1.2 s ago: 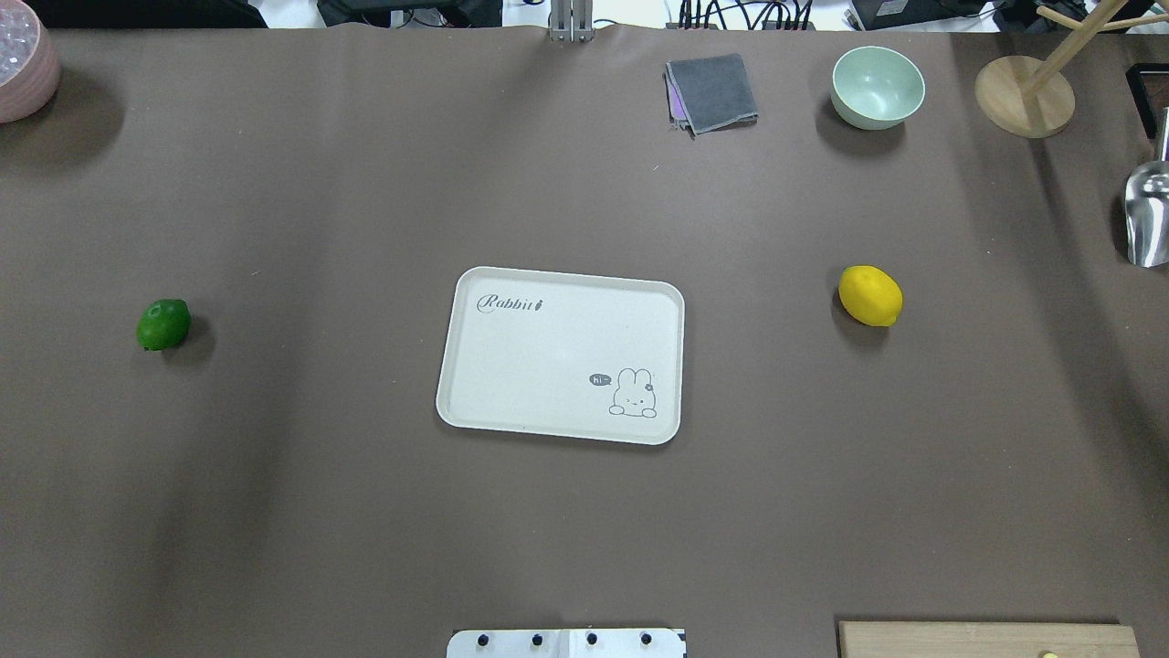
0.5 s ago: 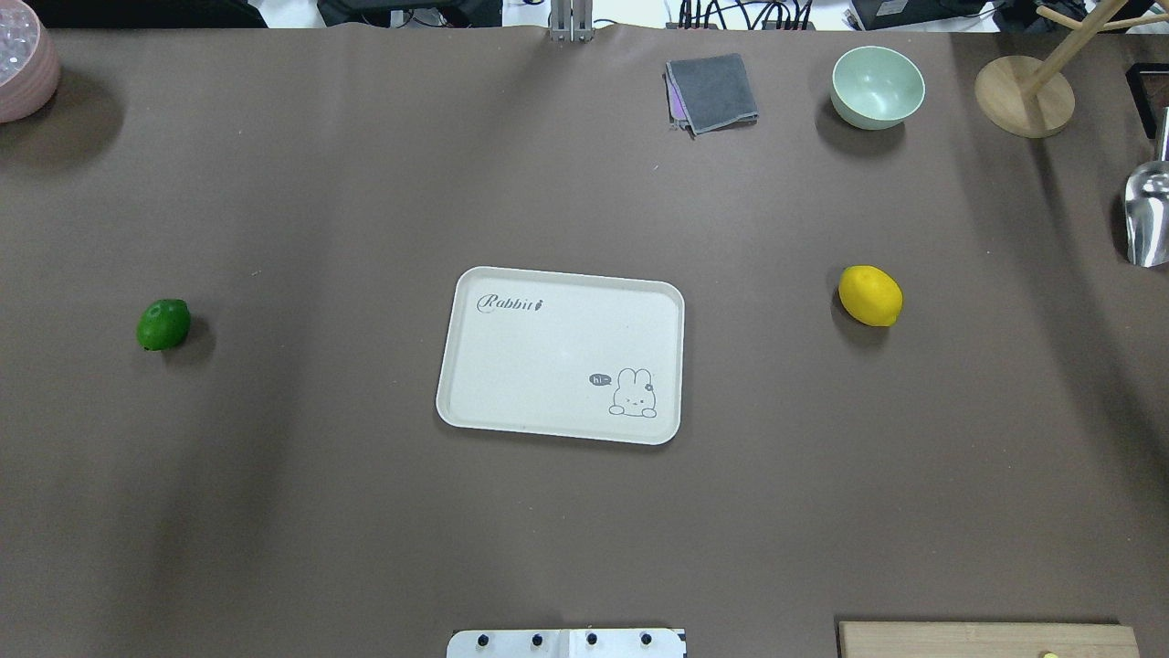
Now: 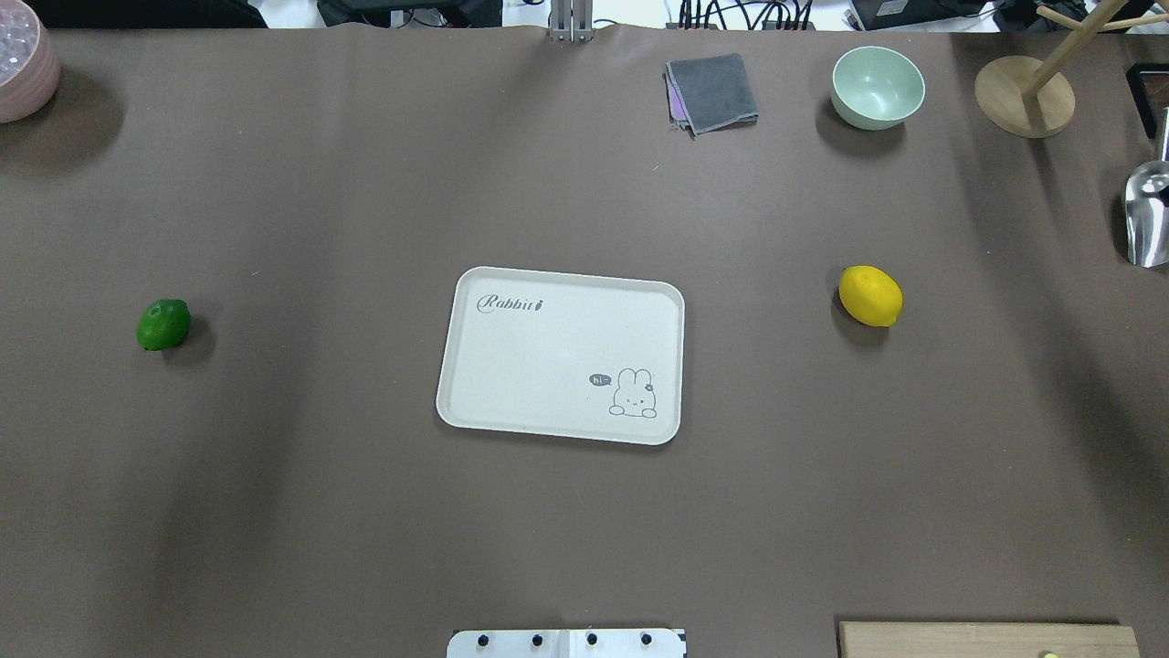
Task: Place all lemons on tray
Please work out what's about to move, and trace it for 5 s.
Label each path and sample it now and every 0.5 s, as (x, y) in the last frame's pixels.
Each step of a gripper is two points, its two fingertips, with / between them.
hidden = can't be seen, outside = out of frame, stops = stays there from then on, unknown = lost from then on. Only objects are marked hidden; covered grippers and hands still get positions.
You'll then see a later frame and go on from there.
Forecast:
yellow lemon: (871, 296) (871, 296) (871, 296) (871, 296) (871, 296) (871, 296) (871, 296) (866, 294) (794, 267) (727, 290) (662, 326)
green lemon: (164, 325) (164, 325) (164, 325) (164, 325) (164, 325) (164, 325) (164, 325) (164, 325) (163, 325) (151, 310) (136, 292)
robot's left gripper: outside outside outside/(31, 260) (93, 304)/(160, 304) (133, 322)/(197, 331) (136, 326)/(198, 340) (123, 332)/(184, 350) (127, 332)/(187, 350) (136, 326)/(195, 343) (145, 323)/(185, 334) (124, 296)/(157, 299)
robot's right gripper: (1166, 202)/outside (1074, 192)/(1144, 196) (952, 211)/(1020, 207) (867, 243)/(930, 232) (843, 278)/(901, 264) (845, 293)/(903, 279) (843, 308)/(900, 294) (841, 309)/(883, 298) (783, 285)/(820, 270) (701, 299)/(734, 277) (643, 349)/(675, 322)

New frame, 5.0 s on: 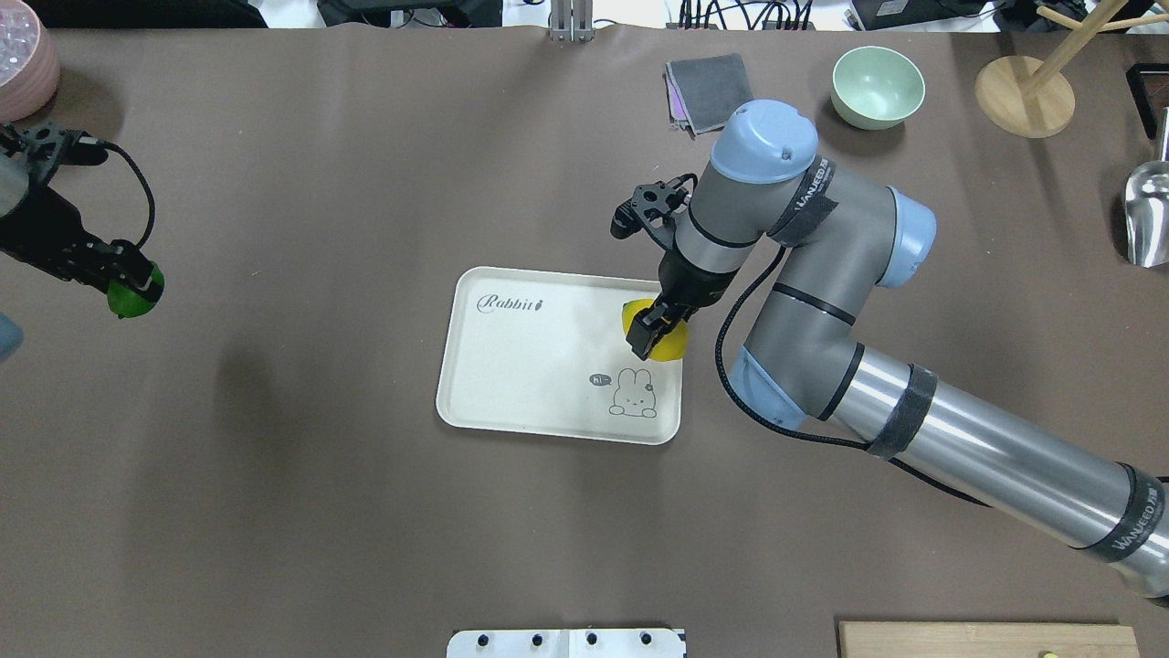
yellow lemon: (656, 329) (646, 347) stops
green lemon: (135, 291) (220, 279) (376, 324) (467, 345) (503, 350) (525, 356) stops
robot's left gripper: (126, 293)/(159, 297) (223, 280)/(257, 279) (361, 330)/(395, 331) (460, 347)/(494, 351) (494, 351)/(528, 356) (492, 347)/(542, 352) (448, 306)/(511, 310) (296, 206)/(364, 221) (18, 181)/(95, 203) outside outside
robot's right gripper: (641, 352)/(672, 326) (633, 369)/(665, 340) (654, 313)/(698, 278) (735, 272)/(782, 243) (831, 257)/(877, 231) (936, 210)/(990, 189) (1057, 190)/(1121, 184) (1142, 173)/outside outside outside outside

